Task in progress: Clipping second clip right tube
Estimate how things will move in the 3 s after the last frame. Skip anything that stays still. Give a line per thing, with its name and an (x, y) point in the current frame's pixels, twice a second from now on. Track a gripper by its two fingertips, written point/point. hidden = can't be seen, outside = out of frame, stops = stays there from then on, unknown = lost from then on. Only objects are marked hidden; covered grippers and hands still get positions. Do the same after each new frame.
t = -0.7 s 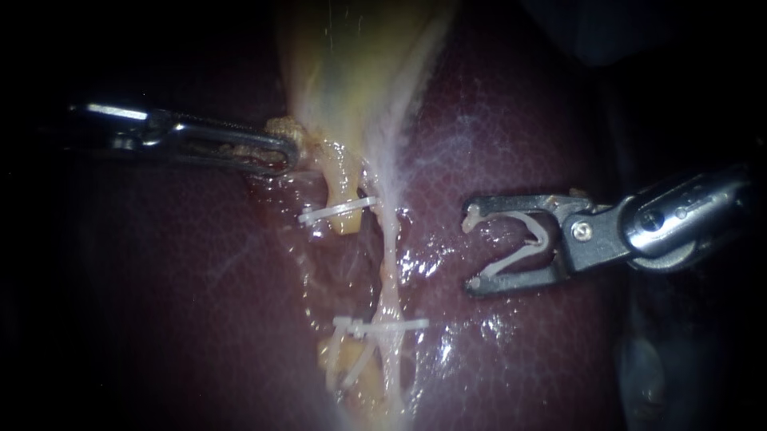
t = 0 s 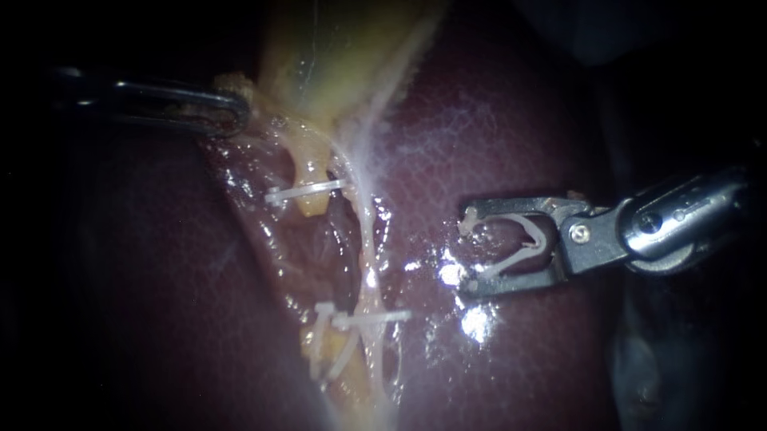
white surgical clip: (506, 248) (462, 270) (418, 292) (389, 303) (369, 308) (381, 303) (380, 299)
right gripper: (463, 210)/(463, 290) (424, 237)/(423, 310) (385, 264)/(383, 331) (354, 279)/(351, 342) (328, 286)/(324, 346) (337, 297)/(332, 334) (328, 306)/(325, 322)

